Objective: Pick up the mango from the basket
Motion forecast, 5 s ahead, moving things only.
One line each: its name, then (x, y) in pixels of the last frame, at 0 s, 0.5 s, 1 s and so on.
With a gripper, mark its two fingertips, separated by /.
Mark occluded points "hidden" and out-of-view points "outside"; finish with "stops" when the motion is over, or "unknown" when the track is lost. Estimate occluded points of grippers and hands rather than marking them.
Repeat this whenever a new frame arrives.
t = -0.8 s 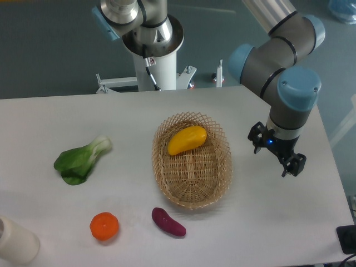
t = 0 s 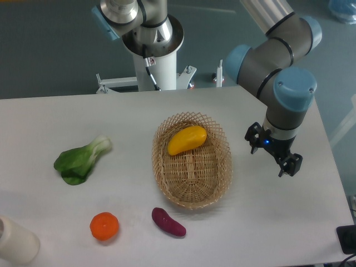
yellow mango: (187, 140) (187, 140) (187, 140) (187, 140) (187, 140) (187, 140) (187, 141) (190, 144) (199, 149) (212, 159) (225, 169)
gripper: (280, 174)/(255, 152) (277, 174)/(251, 153) (231, 162)/(211, 140) (212, 152)/(193, 131) (199, 147)/(179, 127) (198, 147)/(179, 128) (196, 147)/(177, 129) (192, 146)/(186, 140) (200, 146)/(193, 140) (215, 159)/(208, 154) (229, 171)/(220, 165)

